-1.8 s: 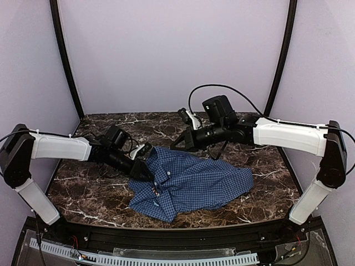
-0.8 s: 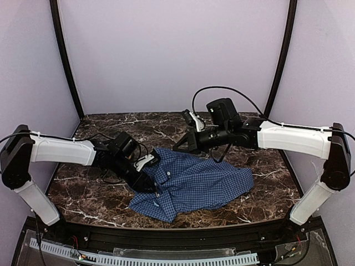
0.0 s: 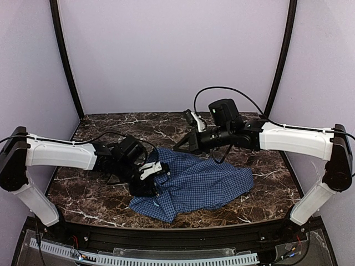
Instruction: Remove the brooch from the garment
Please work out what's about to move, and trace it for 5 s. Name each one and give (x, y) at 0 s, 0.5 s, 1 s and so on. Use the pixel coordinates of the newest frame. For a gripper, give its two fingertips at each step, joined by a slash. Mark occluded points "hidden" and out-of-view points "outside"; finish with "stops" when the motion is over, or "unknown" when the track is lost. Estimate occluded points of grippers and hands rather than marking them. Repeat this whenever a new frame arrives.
left gripper: (158, 193)/(155, 195) (158, 195)/(154, 197) (157, 193)/(154, 195) (156, 189)/(154, 191) (154, 179)/(153, 180) (151, 179)/(150, 181) (152, 186)/(150, 188) (158, 195)/(155, 197) stops
right gripper: (173, 147)/(174, 149) (174, 148)/(174, 150) (174, 146)/(175, 148) (175, 145)/(176, 147) (176, 144)/(176, 145) (176, 143)/(177, 145) (178, 141)/(178, 143) (180, 138)/(180, 140) stops

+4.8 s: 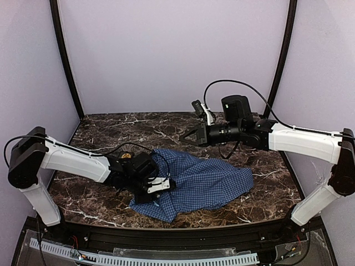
small gold brooch: hidden hidden hidden (155, 179) (156, 152) (158, 141) (160, 143) (160, 144) (159, 145) stops
left gripper: (156, 196)/(153, 198) (158, 193)/(156, 194) (157, 192)/(155, 193) (155, 176)/(154, 177) (156, 149)/(155, 150) (157, 138)/(156, 140) (158, 139)/(157, 141) (159, 140)/(158, 142) (158, 140)/(158, 142) stops
right gripper: (179, 138)/(180, 140) (179, 139)/(180, 140) (179, 139)/(180, 141) (180, 136)/(181, 138) (174, 131)/(175, 133) (168, 132)/(168, 134) (162, 138)/(163, 139) (160, 139)/(161, 141) (159, 140)/(159, 142) stops

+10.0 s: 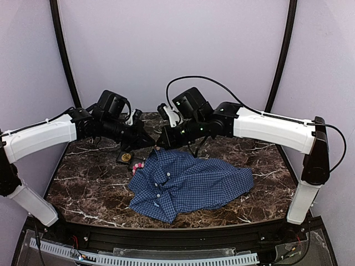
small gold brooch: (157, 147) (157, 150) (156, 150) (154, 150) (153, 150) (153, 150) (154, 151) (159, 142) (162, 133) (163, 128) (163, 127)
left gripper: (156, 143)/(155, 145) (156, 145)/(155, 147) (154, 145)/(153, 147) (151, 145)/(151, 147) (151, 145)/(150, 147) (151, 146)/(151, 148) (154, 148)/(153, 150) (158, 139)/(157, 141) (161, 130)/(160, 132) (162, 126)/(161, 128) (161, 124)/(161, 126)
right gripper: (156, 143)/(157, 145) (156, 145)/(157, 147) (154, 145)/(155, 147) (152, 145)/(153, 147) (152, 145)/(152, 147) (152, 145)/(152, 146) (153, 143)/(154, 145) (163, 136)/(168, 142) (166, 132)/(171, 138) (164, 130)/(166, 134) (164, 129)/(165, 131)

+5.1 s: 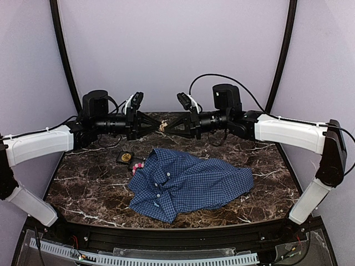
small gold brooch: (163, 126) (163, 127) (163, 129) (164, 131) (165, 132) (165, 132) (165, 130) (158, 130) (148, 136) hidden hidden
left gripper: (161, 124)/(161, 126) (156, 120)/(154, 131) (160, 123)/(157, 133) (165, 127)/(162, 136) (167, 130)/(165, 135) (167, 130)/(166, 133) (166, 128)/(166, 130) (159, 127)/(158, 129) (138, 142)/(137, 143) (123, 159)/(121, 159) (134, 163)/(132, 164)
right gripper: (164, 129)/(165, 131) (164, 130)/(165, 132) (164, 132)/(165, 133) (165, 133)/(165, 135) (165, 134)/(165, 136) (165, 134)/(165, 135) (165, 133)/(166, 135) (169, 129)/(172, 135) (180, 124)/(182, 129) (181, 126)/(187, 131) (169, 139)/(180, 145)

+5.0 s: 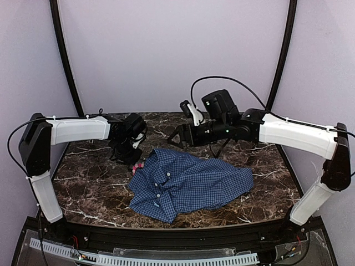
blue checked shirt: (186, 183) (189, 182) (202, 177) (211, 176) (211, 176) (210, 176) (208, 173) (205, 170) (203, 168) (206, 166) (208, 169)
pink flower brooch: (138, 168) (143, 165) (167, 152) (181, 150) (181, 150) (180, 149) (173, 149) (166, 148) (161, 147) (165, 147) (179, 150)
left gripper: (135, 163)/(133, 164) (134, 165)/(131, 166) (134, 164)/(132, 165) (138, 164)/(135, 165) (139, 166)/(135, 167) (142, 164)/(136, 167) (150, 163)/(145, 166) (158, 162)/(155, 165) (166, 161)/(164, 164) (171, 161)/(169, 164) (192, 148)/(187, 154)
right gripper: (168, 140)/(180, 146) (166, 158)/(172, 163) (199, 153)/(201, 155) (206, 152)/(207, 154) (206, 152)/(207, 154) (205, 150)/(206, 152) (202, 139)/(203, 141) (198, 128)/(199, 130) (195, 118)/(196, 119) (196, 113)/(197, 115) (206, 115)/(212, 120)

